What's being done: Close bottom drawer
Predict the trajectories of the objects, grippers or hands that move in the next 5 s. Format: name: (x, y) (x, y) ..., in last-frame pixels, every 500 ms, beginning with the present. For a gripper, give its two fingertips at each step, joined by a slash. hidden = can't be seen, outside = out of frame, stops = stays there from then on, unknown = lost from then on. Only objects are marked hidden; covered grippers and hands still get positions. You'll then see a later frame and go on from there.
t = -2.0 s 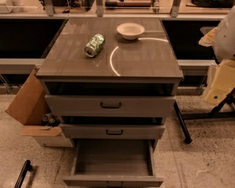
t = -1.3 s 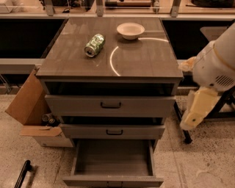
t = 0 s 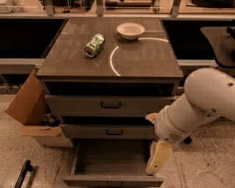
robot gripper with yellow fingers: (146, 117)/(148, 172) (139, 136)/(141, 184) (133, 151)/(135, 187) (129, 159)/(133, 187) (129, 161)/(133, 187) (133, 170)/(136, 187) (136, 184)/(139, 187) (140, 187)/(142, 187) stops

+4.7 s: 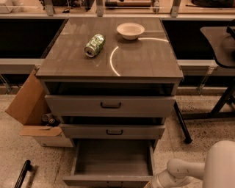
gray drawer with black handle: (114, 163) (114, 162) (114, 159) (114, 156) (114, 154) (114, 153) (114, 151) (114, 147) (115, 144) (115, 142) (115, 141)
robot gripper with yellow fingers: (142, 187)/(144, 187) (141, 187)/(144, 187) (142, 187)/(144, 187) (141, 182)/(143, 184) (139, 175)/(141, 178) (139, 174)/(141, 176) (138, 170)/(140, 173) (139, 164)/(140, 166) (139, 159)/(140, 161) (139, 156)/(141, 159) (140, 156)/(141, 158)

